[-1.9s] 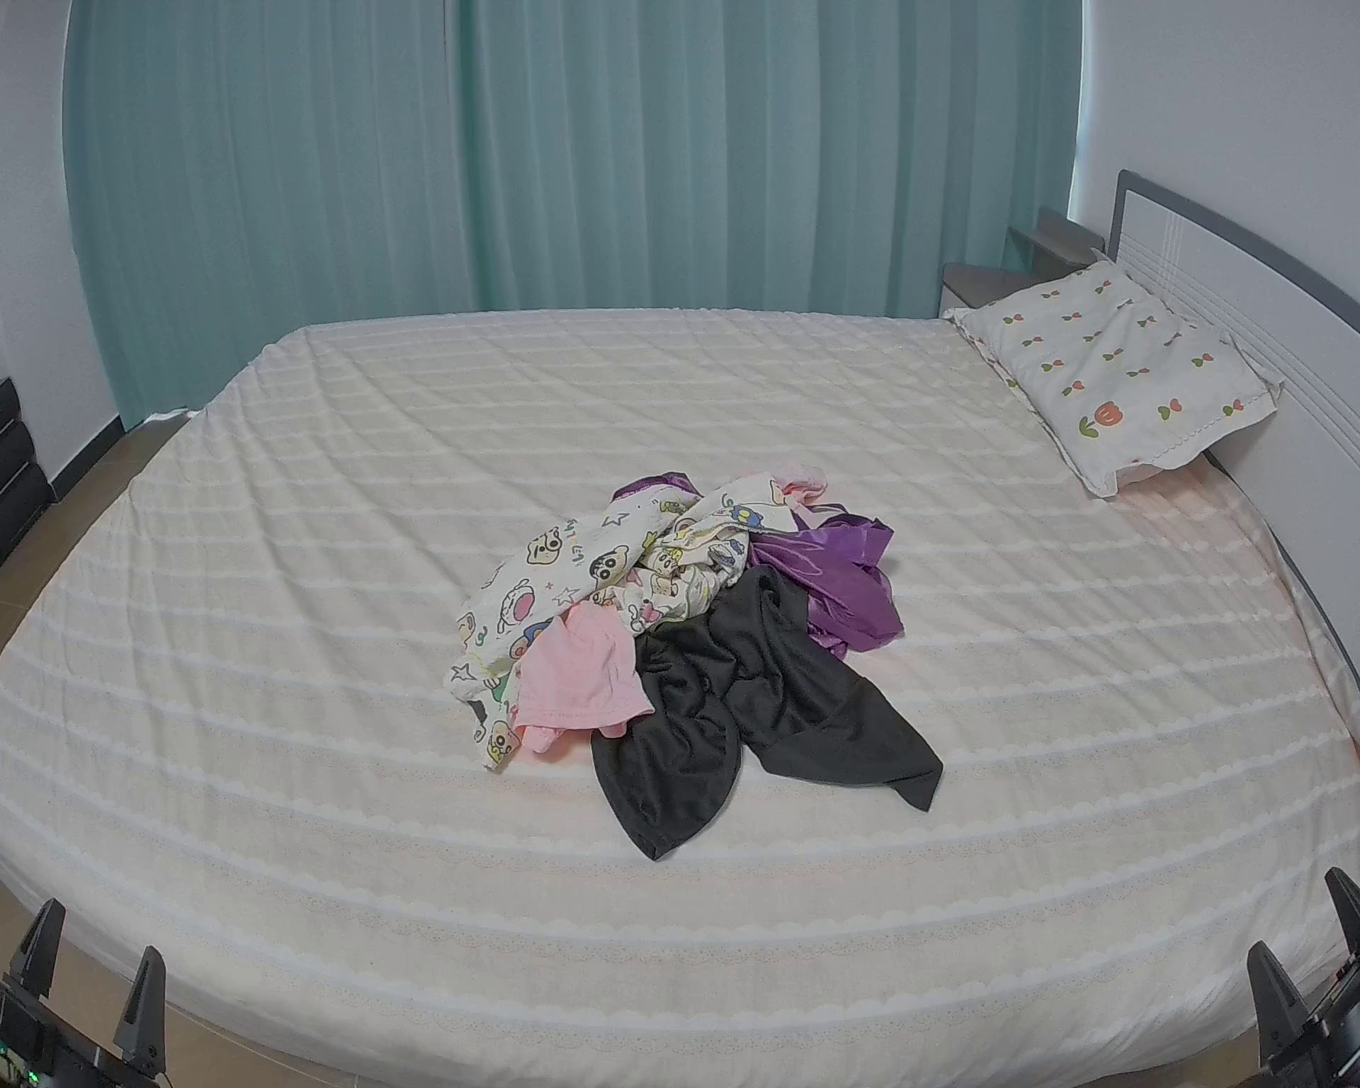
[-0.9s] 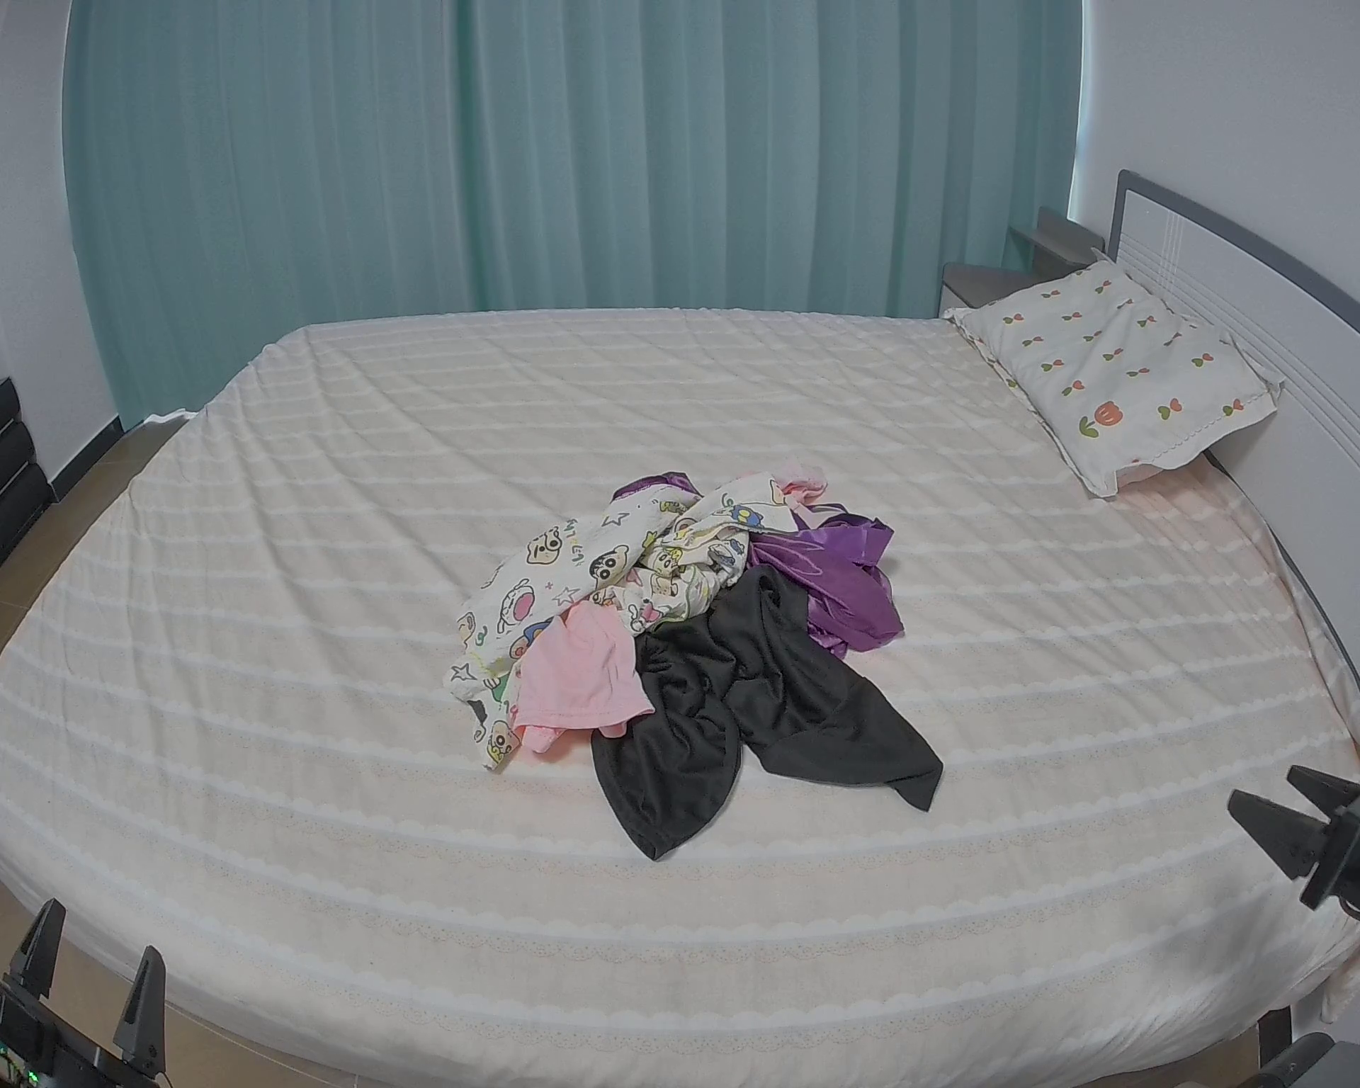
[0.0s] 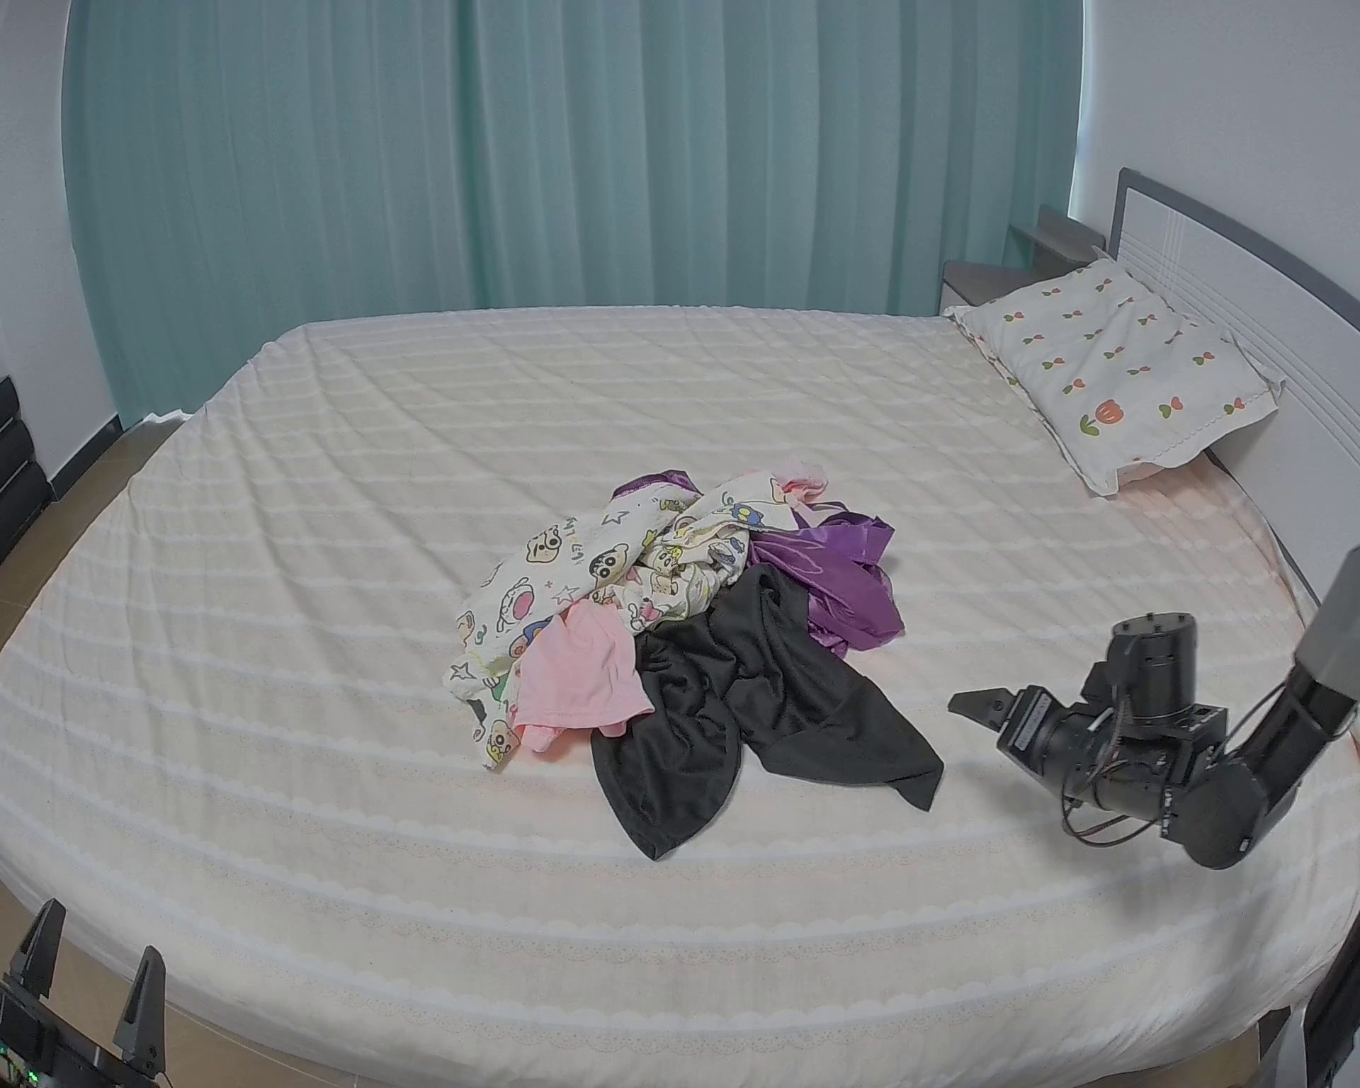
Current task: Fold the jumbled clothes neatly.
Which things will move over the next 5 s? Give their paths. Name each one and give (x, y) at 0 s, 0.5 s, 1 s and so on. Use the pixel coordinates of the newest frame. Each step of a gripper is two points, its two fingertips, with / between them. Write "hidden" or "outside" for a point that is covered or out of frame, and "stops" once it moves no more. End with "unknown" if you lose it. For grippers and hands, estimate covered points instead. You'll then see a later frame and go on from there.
black T-shirt: (746, 701) (746, 701) (746, 701) (750, 703) (754, 703) (754, 703) (754, 703) (754, 703) (758, 693) (761, 684) (765, 674)
robot's left gripper: (60, 904)/(153, 951) (59, 904)/(154, 951) (60, 903)/(154, 952) (54, 894)/(145, 946) (92, 799)/(181, 866) (284, 806)/(379, 841) (478, 811)/(580, 790) (578, 801)/(677, 774) (620, 803)/(682, 784) (610, 781)/(616, 778) (549, 629)/(554, 625)
robot's right gripper: (957, 701)/(1021, 754) (882, 727)/(951, 775) (883, 745)/(890, 750) (909, 755)/(912, 758) (922, 755)/(925, 759) (926, 760)/(929, 763) (928, 759)/(932, 763) (925, 763)/(928, 767) (924, 764)/(928, 768) (928, 748)/(930, 752) (979, 591)/(981, 595)

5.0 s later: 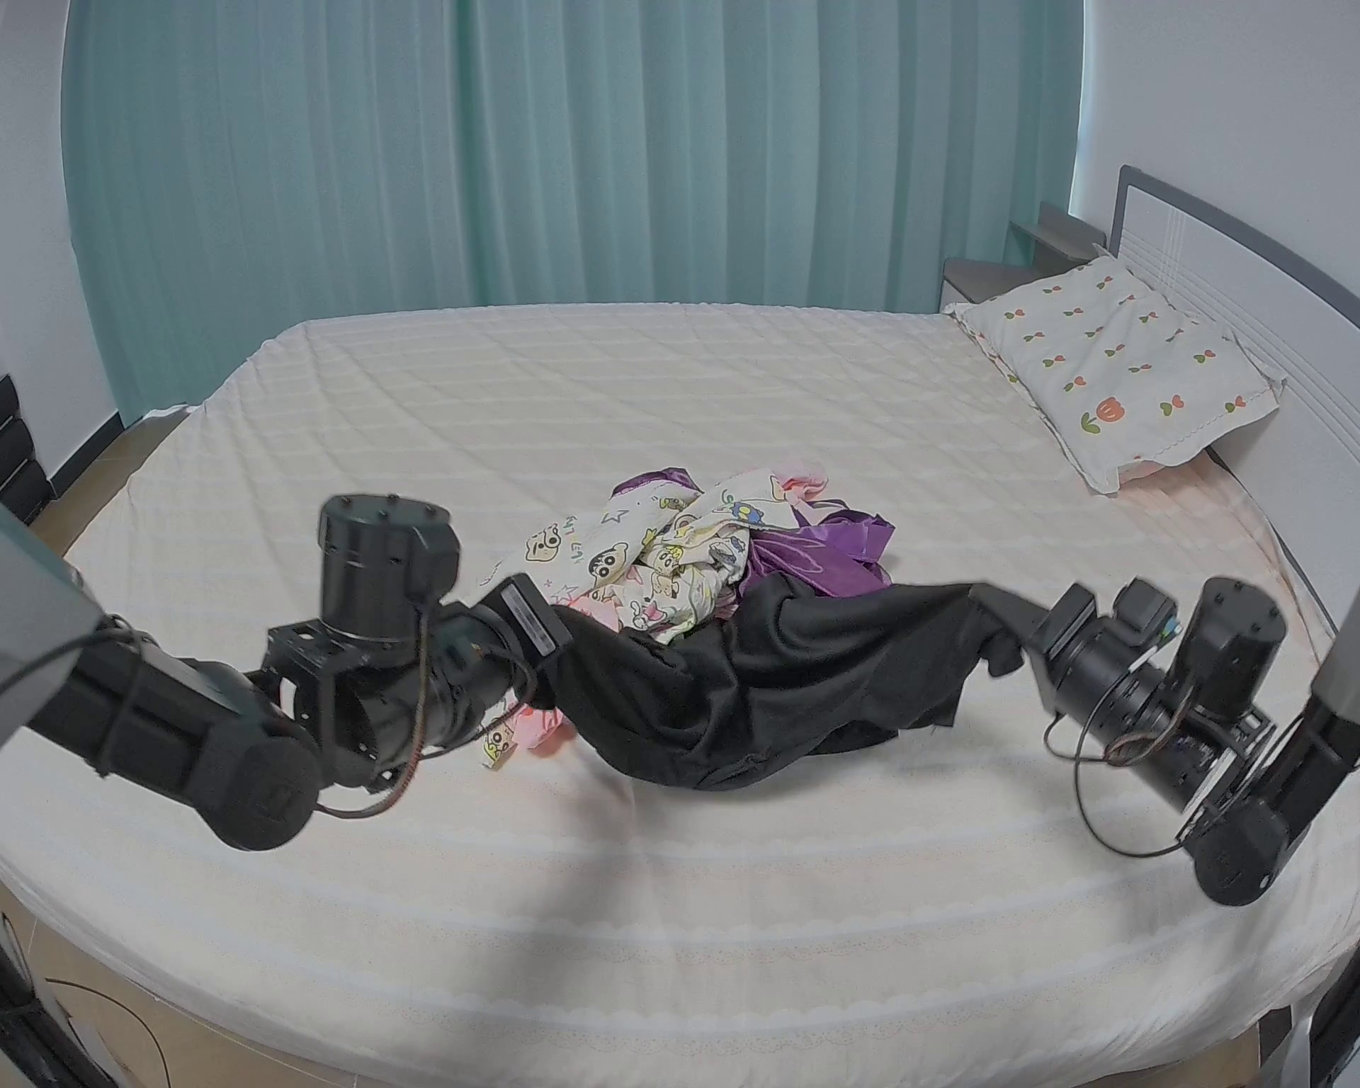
black T-shirt: (765, 674) (759, 669) (762, 677) (772, 693) (782, 710) (773, 703) (752, 701) (739, 708) (742, 706) (747, 698) (757, 679)
robot's left gripper: (549, 629)/(554, 625) (424, 417)/(429, 411) (404, 542)/(409, 536) (415, 615)/(419, 609) (433, 631)/(437, 625) (434, 630)/(438, 624) (427, 619)/(430, 613) (421, 612)/(425, 606) (408, 598)/(412, 592) (378, 565)/(381, 558) (324, 547)/(327, 540)
robot's right gripper: (979, 591)/(981, 595) (1143, 355)/(1142, 362) (1130, 504)/(1129, 509) (1124, 538)/(1123, 543) (1131, 535)/(1130, 540) (1133, 534)/(1133, 539) (1144, 523)/(1143, 528) (1165, 487)/(1166, 493) (1169, 473)/(1171, 478) (1164, 469)/(1166, 474) (1253, 459)/(1252, 465)

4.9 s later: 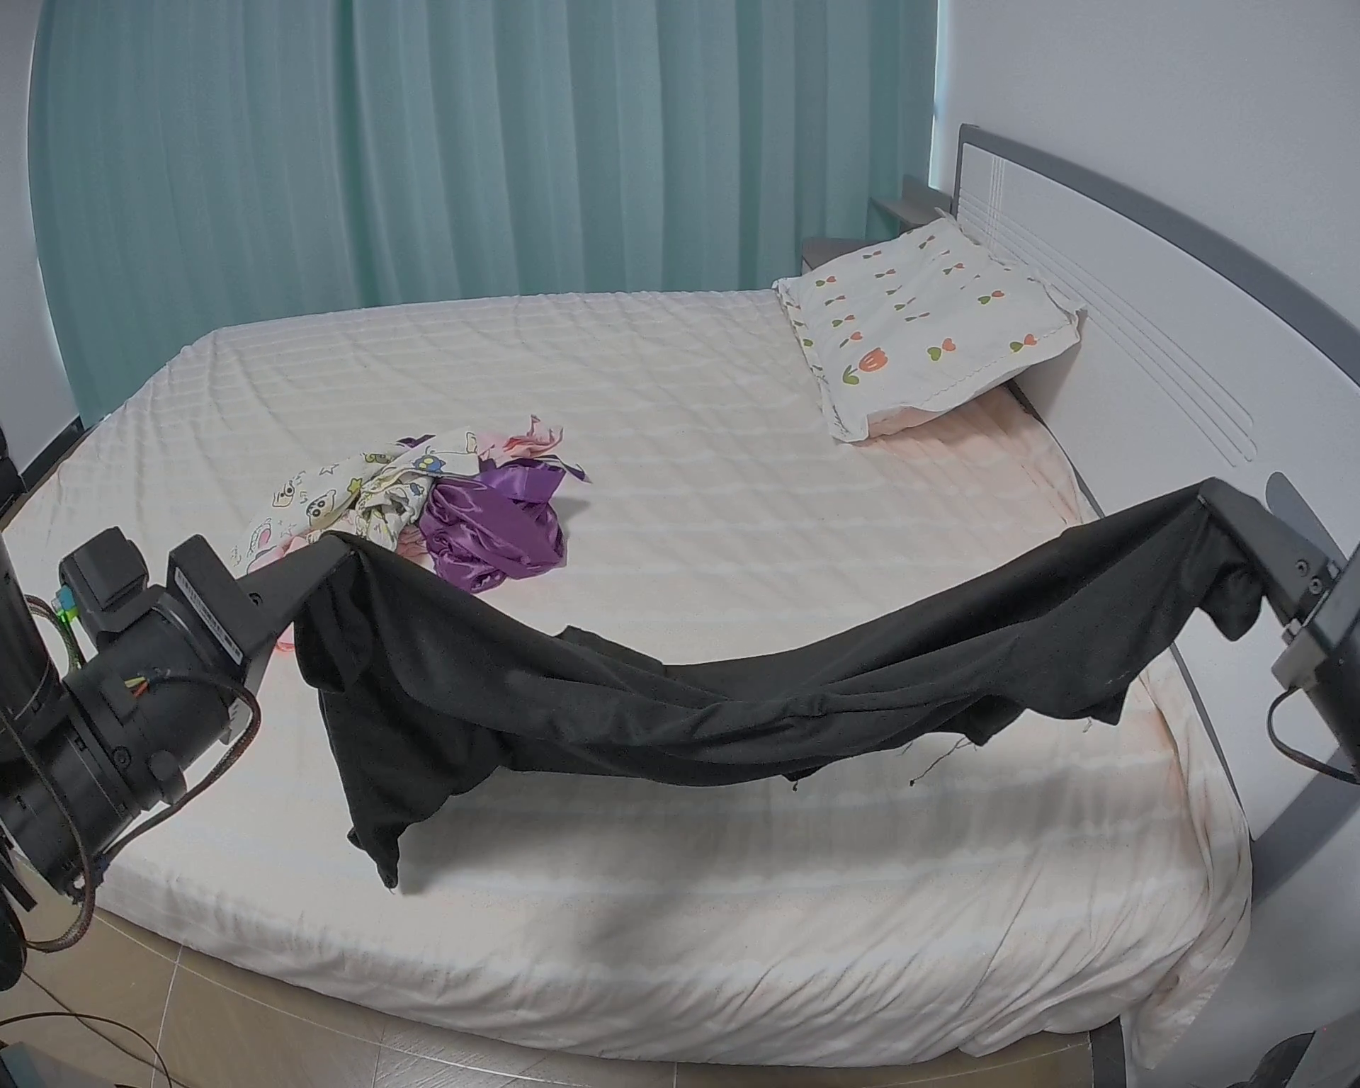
black T-shirt: (752, 684) (778, 657) (768, 645) (744, 685) (730, 749) (724, 807) (714, 837) stops
robot's left gripper: (339, 556)/(342, 550) (262, 457)/(264, 449) (270, 484)/(273, 476) (347, 502)/(351, 495) (401, 538)/(404, 532) (449, 579)/(465, 555) (429, 628)/(479, 548) (395, 606)/(445, 525) (412, 647)/(461, 559) (358, 587)/(393, 490) (356, 682)/(391, 586)
robot's right gripper: (1215, 483)/(1214, 488) outside (1177, 155)/(1178, 162) (1078, 261)/(1081, 267) (1036, 343)/(1038, 348) (997, 446)/(1005, 456) (975, 511)/(1028, 572) (995, 579)/(1048, 641) (998, 629)/(1049, 692) (990, 674)/(1044, 735) (969, 705)/(1032, 755)

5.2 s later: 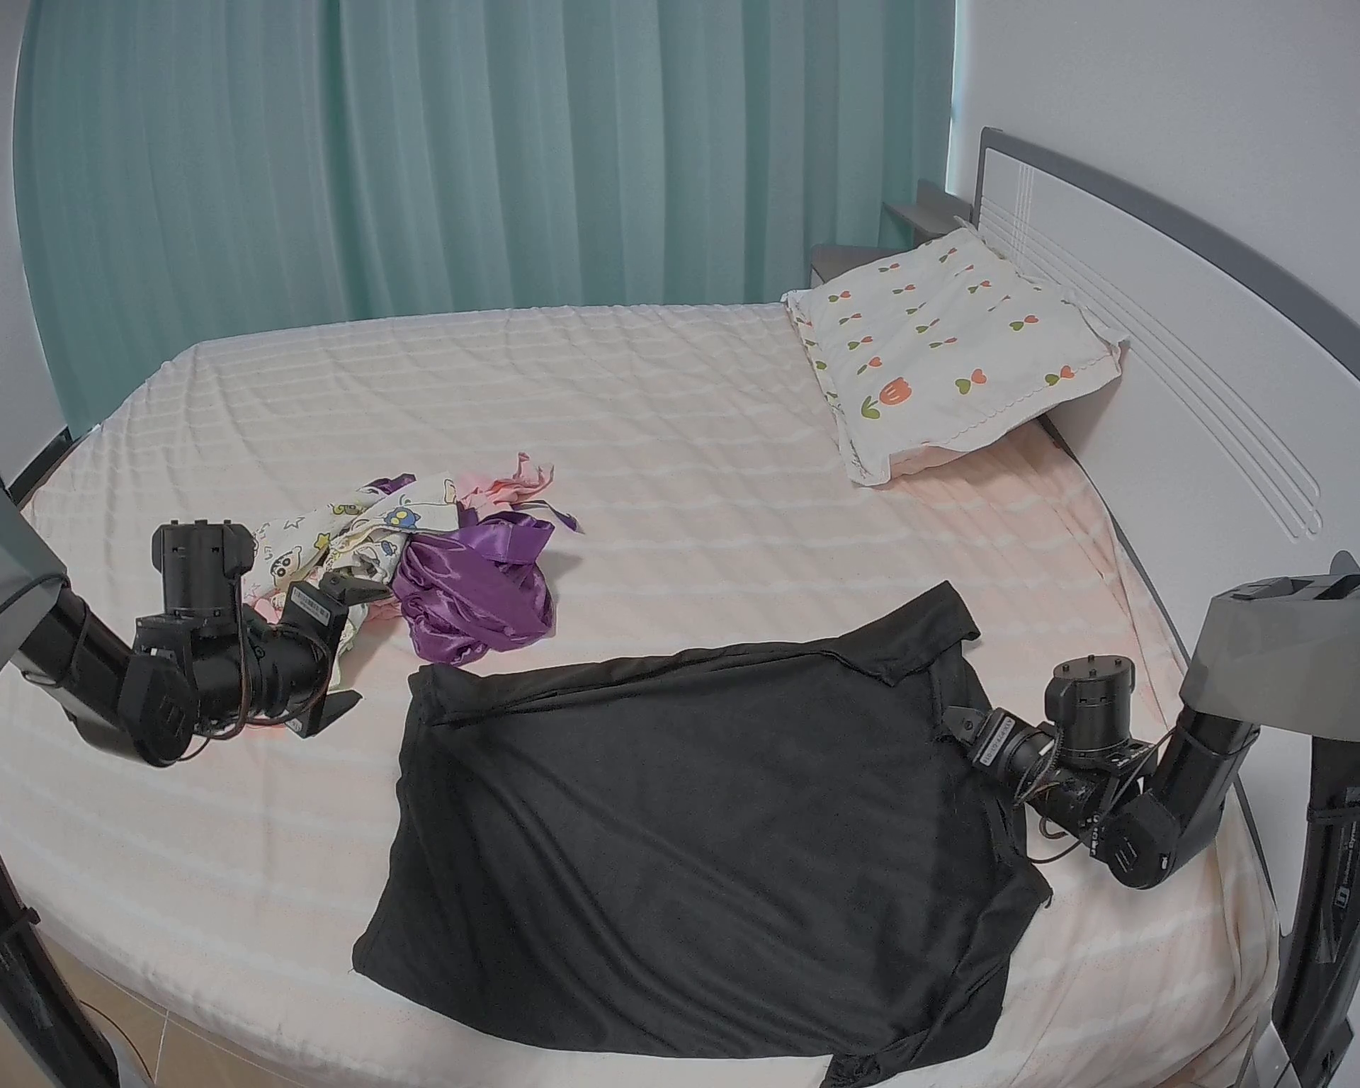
black T-shirt: (708, 841) (711, 836) (715, 831) (716, 820) (716, 806) (717, 791) (718, 775) (720, 760) (721, 750) stops
robot's left gripper: (359, 692)/(388, 594) (364, 713)/(386, 608) (363, 716)/(384, 610) (362, 721)/(384, 615) (362, 729)/(384, 621) (352, 811)/(376, 704) (348, 817)/(372, 710) (350, 816)/(373, 709) (351, 815)/(374, 707) (350, 820)/(377, 715) (347, 834)/(378, 734)
robot's right gripper: (953, 711)/(1022, 753) (930, 691)/(1015, 703) (1003, 632)/(1081, 651) (1029, 616)/(1100, 646) (1024, 655)/(1091, 698) (1003, 760)/(1074, 802) (941, 761)/(1029, 781) (942, 788)/(1033, 793) (1051, 805)/(1136, 816) (1078, 791)/(1146, 826) (1035, 788)/(1094, 839)

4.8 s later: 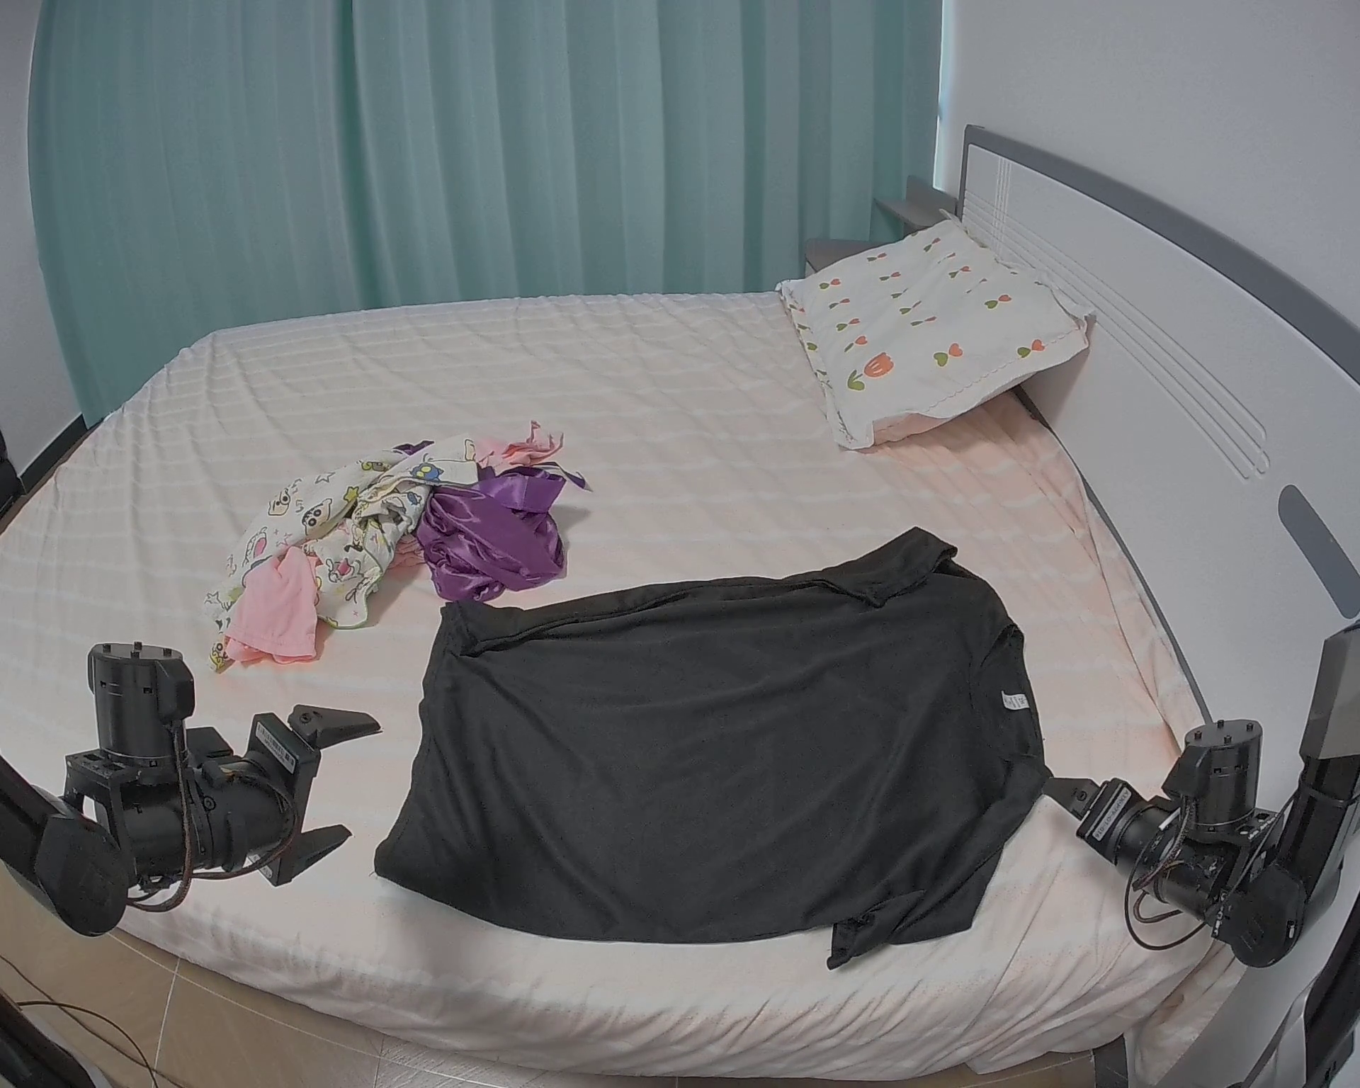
black T-shirt: (725, 750) (725, 731) (725, 711) (750, 705) (786, 709) (799, 712) stops
robot's left gripper: (347, 828)/(376, 726) (348, 835)/(379, 735) (347, 835)/(379, 735) (345, 836)/(377, 738) (391, 875)/(435, 785) (449, 853)/(498, 772) (474, 846)/(530, 774) (482, 838)/(541, 772) (487, 798)/(490, 793) (469, 780)/(473, 775) (469, 778)/(472, 774)
robot's right gripper: (1051, 784)/(1110, 835) (1033, 789)/(1091, 841) (1027, 798)/(1087, 849) (1021, 798)/(1077, 854) (1026, 794)/(1081, 850) (1027, 795)/(1082, 852) (1028, 796)/(1083, 853) (1030, 786)/(1083, 842) (1036, 760)/(1085, 819) (1015, 759)/(1071, 811) (1029, 795)/(1042, 805)

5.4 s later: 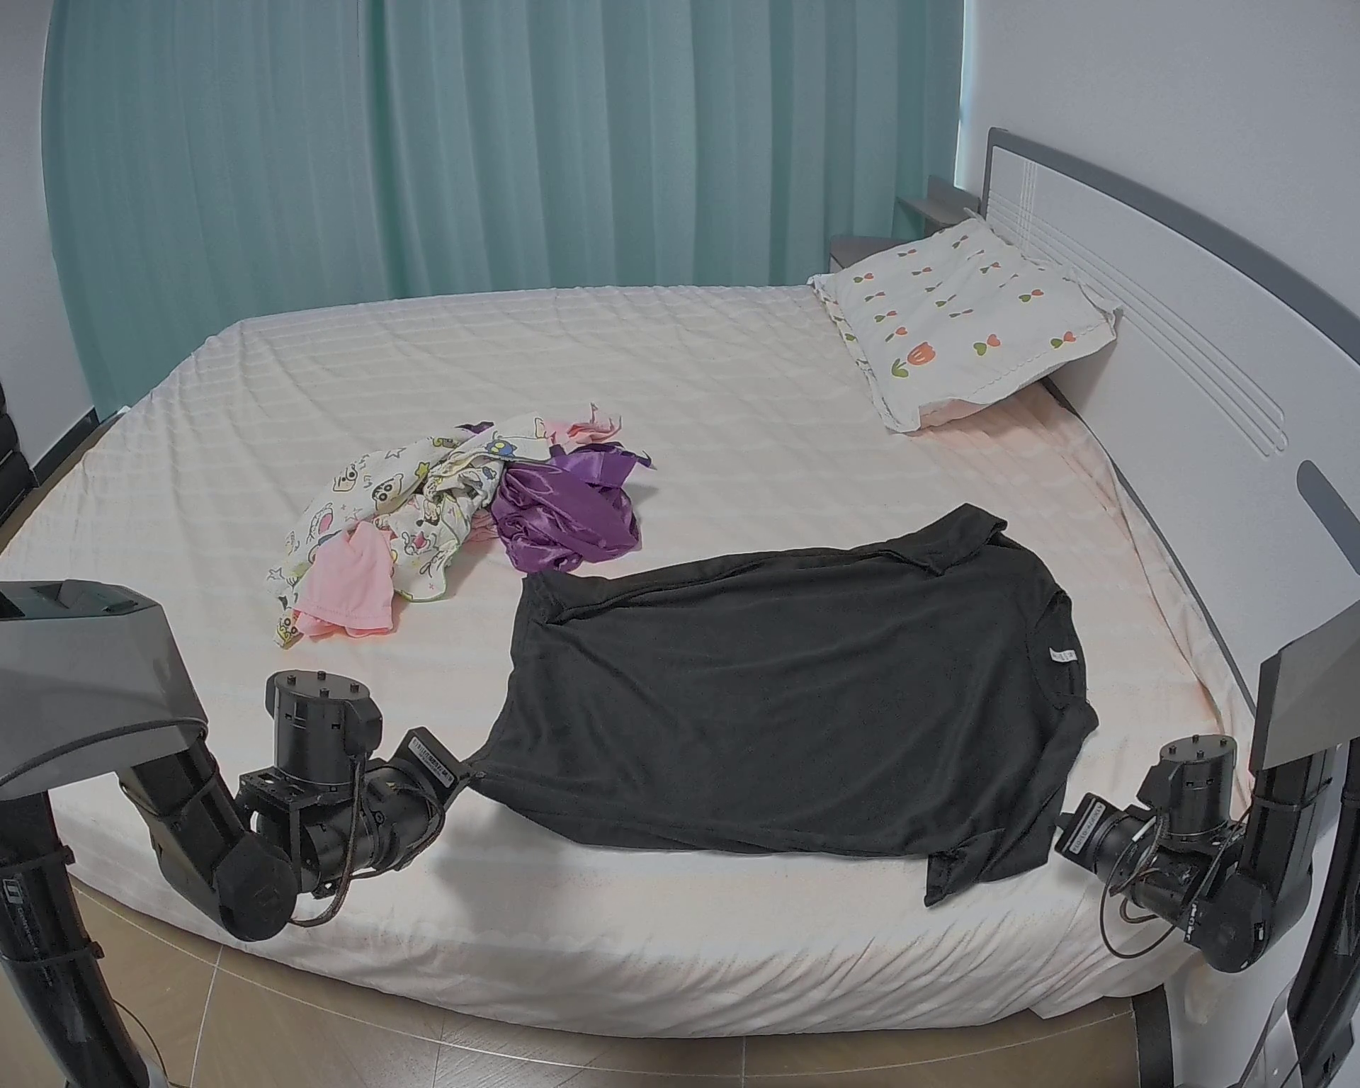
black T-shirt: (805, 703) (802, 701) (801, 701) (801, 701) (801, 701) (802, 702) (809, 705) (814, 714) (810, 725) (807, 735) (805, 742)
robot's left gripper: (469, 778)/(472, 773) (457, 780)/(460, 775) (457, 781)/(460, 777) (458, 783)/(461, 779) (458, 783)/(461, 778) (450, 798)/(453, 793) (430, 781)/(433, 776) (415, 815)/(418, 810) (418, 843)/(421, 838) (410, 876)/(414, 872) (418, 895)/(424, 890)
robot's right gripper: (1063, 816)/(1067, 818) (1087, 814)/(1090, 816) (982, 781)/(1042, 826) (961, 793)/(1025, 836) (998, 827)/(1011, 835) (1044, 829)/(1047, 832) (1095, 810)/(1098, 813) (1136, 810)/(1139, 812) (1142, 822)/(1145, 824) (1153, 831)/(1157, 832) (1137, 870)/(1147, 872)

